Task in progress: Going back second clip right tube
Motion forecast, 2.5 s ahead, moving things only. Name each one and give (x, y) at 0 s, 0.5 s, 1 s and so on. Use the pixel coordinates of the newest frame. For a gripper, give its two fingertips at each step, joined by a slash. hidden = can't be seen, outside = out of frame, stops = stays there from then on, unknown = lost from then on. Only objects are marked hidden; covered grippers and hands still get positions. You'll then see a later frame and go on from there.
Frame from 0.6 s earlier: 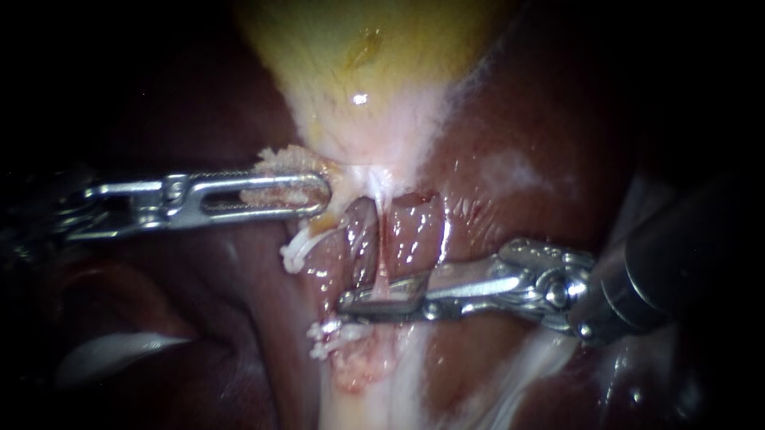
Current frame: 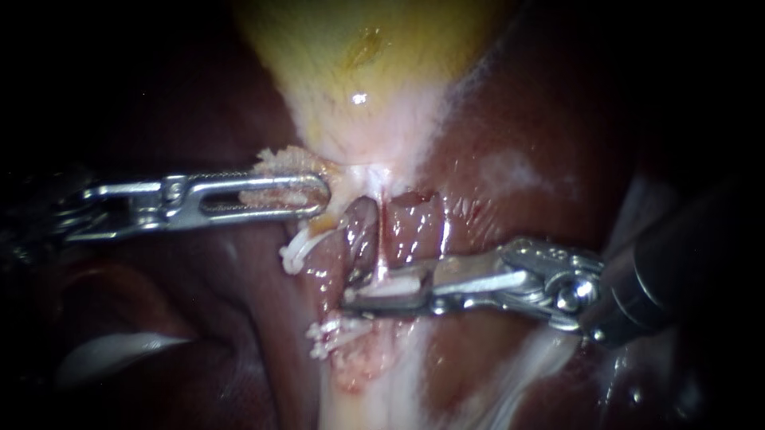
right gripper: (348, 290)/(343, 308) (356, 271)/(343, 322) (361, 271)/(348, 325) (394, 249)/(387, 310) (444, 225)/(446, 296) (472, 217)/(475, 292)

